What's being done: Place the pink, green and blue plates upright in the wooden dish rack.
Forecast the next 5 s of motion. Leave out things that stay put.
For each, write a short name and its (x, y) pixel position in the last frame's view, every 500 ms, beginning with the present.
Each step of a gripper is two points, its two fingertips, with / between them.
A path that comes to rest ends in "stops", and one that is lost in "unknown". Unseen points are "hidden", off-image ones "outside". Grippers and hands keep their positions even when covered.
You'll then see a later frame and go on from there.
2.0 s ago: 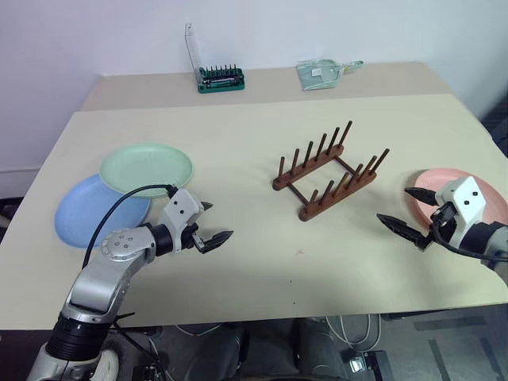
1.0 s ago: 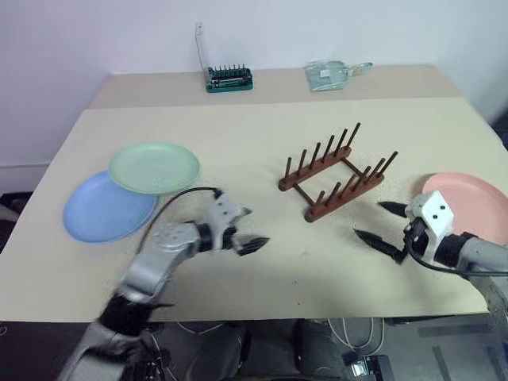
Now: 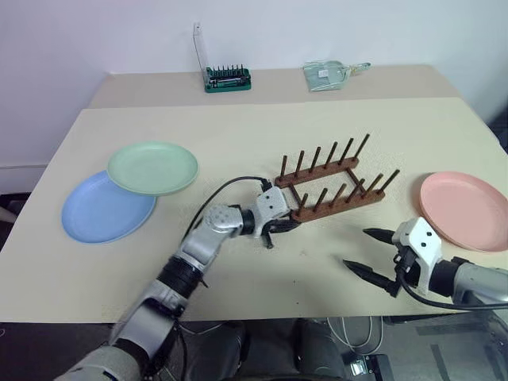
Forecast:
wooden dish rack: (332, 181) (330, 183) (327, 181) (322, 169) (320, 161) stops
pink plate: (468, 210) (468, 210) (464, 208) (460, 205) (461, 205) (465, 188) (472, 160) (417, 111) (381, 94) (376, 123) (373, 124)
green plate: (152, 168) (152, 168) (148, 169) (145, 171) stops
blue plate: (109, 206) (107, 207) (105, 208) (102, 210) stops
left gripper: (302, 222)/(291, 210) (289, 229)/(286, 213) (282, 234)/(280, 228) (291, 203)/(288, 198) (276, 193)/(273, 188) (286, 198)/(283, 194) (298, 206)/(296, 202) (299, 207)/(297, 204) (300, 208)/(297, 205) (287, 207)/(284, 202) (215, 200)/(212, 190)
right gripper: (343, 260)/(363, 230) (349, 256)/(366, 231) (368, 229)/(371, 224) (370, 202)/(377, 194) (405, 203)/(435, 179) (427, 207)/(445, 193) (437, 184)/(441, 179) (410, 115)/(414, 111) (392, 78)/(397, 76) (384, 90)/(390, 85) (341, 138)/(349, 118)

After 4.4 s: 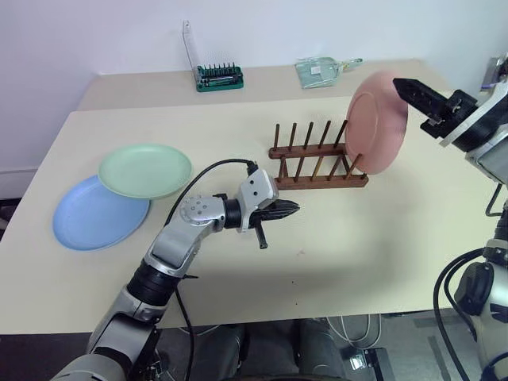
wooden dish rack: (319, 160) (318, 159) (317, 159) (318, 159) (318, 159) (317, 159) (317, 159) (312, 158) (307, 157) stops
pink plate: (376, 122) (373, 124) (370, 126) (369, 128) (370, 128) (368, 127) (367, 127) (362, 126) (357, 126) stops
green plate: (144, 171) (144, 171) (143, 171) (145, 166) (160, 146) (238, 101) (258, 97) (302, 56) (325, 72) (323, 103) (318, 119)
blue plate: (101, 212) (99, 212) (98, 211) (97, 210) (98, 210) (97, 210) (96, 210) (91, 212) (88, 215) (86, 216) (84, 217)
left gripper: (301, 208)/(298, 205) (230, 201)/(226, 193) (159, 195)/(154, 180) (114, 186)/(110, 174) (123, 165)/(121, 157) (191, 106)/(188, 99) (215, 94)/(212, 86) (141, 53)/(115, 53) (233, 179)/(217, 165) (264, 214)/(252, 195) (212, 179)/(191, 168)
right gripper: (392, 81)/(398, 79) (350, 129)/(357, 112) (307, 176)/(317, 145) (283, 208)/(296, 167) (283, 209)/(297, 167) (266, 179)/(274, 136) (265, 152)/(265, 140) (298, 102)/(312, 95) (322, 84)/(331, 80) (322, 101)/(328, 98) (303, 112)/(315, 89)

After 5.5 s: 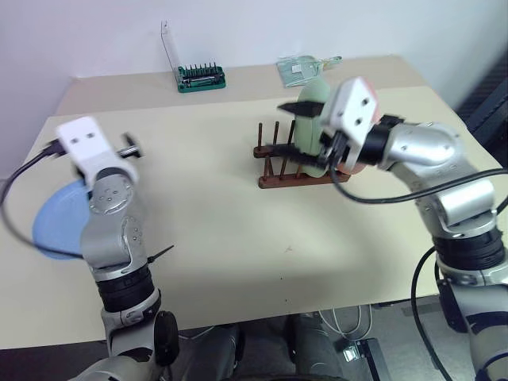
pink plate: (352, 125) (354, 125) (358, 127) (348, 125) (352, 125) (347, 125) stops
blue plate: (83, 218) (85, 215) (127, 190) (237, 103) (243, 107) (247, 41) (258, 80) (266, 84) (274, 87) (275, 110) (268, 129)
left gripper: (110, 156)/(79, 161) (60, 258)/(57, 243) (95, 217)/(93, 211) (190, 104)/(187, 98) (198, 95)/(191, 94) (120, 110)/(86, 113) (230, 176)/(211, 164) (233, 184)/(215, 172) (235, 186)/(217, 174) stops
right gripper: (263, 146)/(277, 106) (259, 166)/(268, 131) (259, 184)/(267, 145) (242, 178)/(244, 133) (247, 154)/(245, 148) (239, 87)/(256, 79) (253, 64)/(260, 62) (262, 61)/(269, 59) (271, 59)/(278, 56) (271, 76)/(283, 74) (264, 67)/(301, 67)

